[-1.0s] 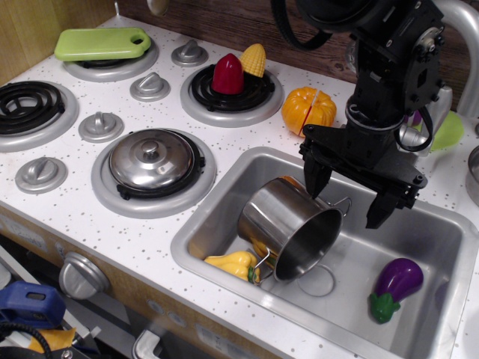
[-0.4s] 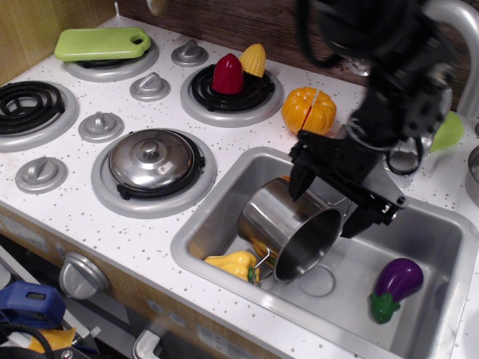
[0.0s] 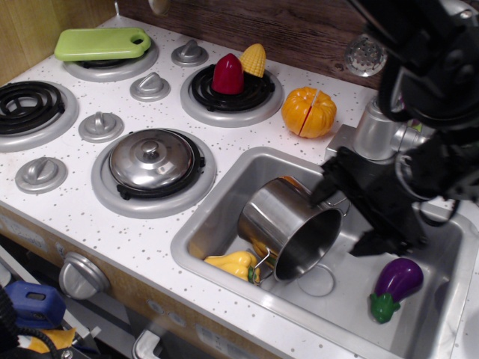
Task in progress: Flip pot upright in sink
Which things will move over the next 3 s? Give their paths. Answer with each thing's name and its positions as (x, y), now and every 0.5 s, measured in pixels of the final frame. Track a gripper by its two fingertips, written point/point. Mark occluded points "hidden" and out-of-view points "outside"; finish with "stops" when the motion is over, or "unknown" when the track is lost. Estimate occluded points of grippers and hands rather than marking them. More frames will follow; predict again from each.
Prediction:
steel pot: (290, 229) (290, 229) (290, 229) (289, 225) (295, 231) (324, 254) (330, 254)
black robot gripper: (311, 204)/(351, 253) (282, 206)/(315, 254) (260, 199)/(287, 247) (247, 193)/(260, 214) (250, 199)/(259, 209) (274, 223)/(285, 233) (277, 227)/(288, 236)

